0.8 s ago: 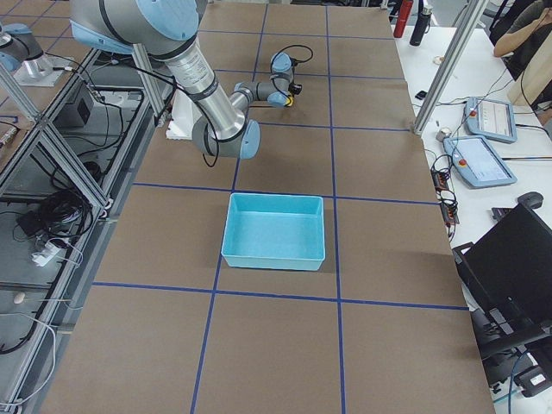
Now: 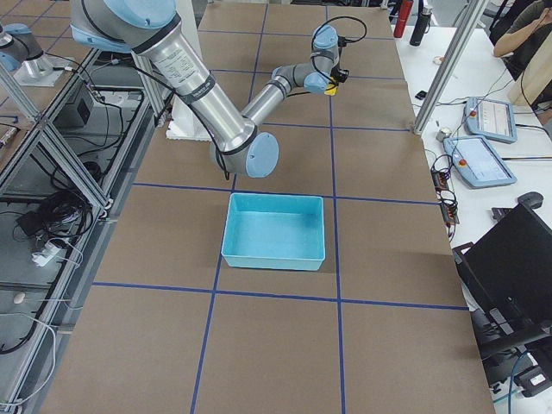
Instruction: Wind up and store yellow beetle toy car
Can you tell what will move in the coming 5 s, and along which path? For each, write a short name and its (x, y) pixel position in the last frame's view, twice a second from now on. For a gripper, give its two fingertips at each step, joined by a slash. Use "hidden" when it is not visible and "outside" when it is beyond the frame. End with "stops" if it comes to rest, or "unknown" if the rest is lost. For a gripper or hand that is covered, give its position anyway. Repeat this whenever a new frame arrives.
yellow beetle toy car: (329, 89) (315, 122) (301, 156) (290, 186) (287, 208) (283, 231) (283, 238) stops
robot's right gripper: (328, 83)/(338, 84) (320, 108)/(331, 109) (302, 149)/(314, 150) (280, 181)/(293, 182) (273, 209)/(286, 210) (275, 228)/(288, 229) (277, 230)/(289, 231) (275, 225)/(287, 226) (265, 224)/(289, 225) (267, 206)/(293, 208) (288, 202)/(314, 213)

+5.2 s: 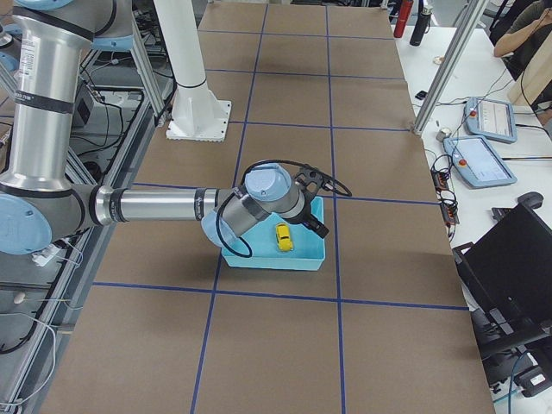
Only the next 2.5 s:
robot's right gripper: (297, 213)/(320, 231) (310, 232)/(321, 260) (301, 245)/(304, 275) (300, 250)/(299, 280) stops

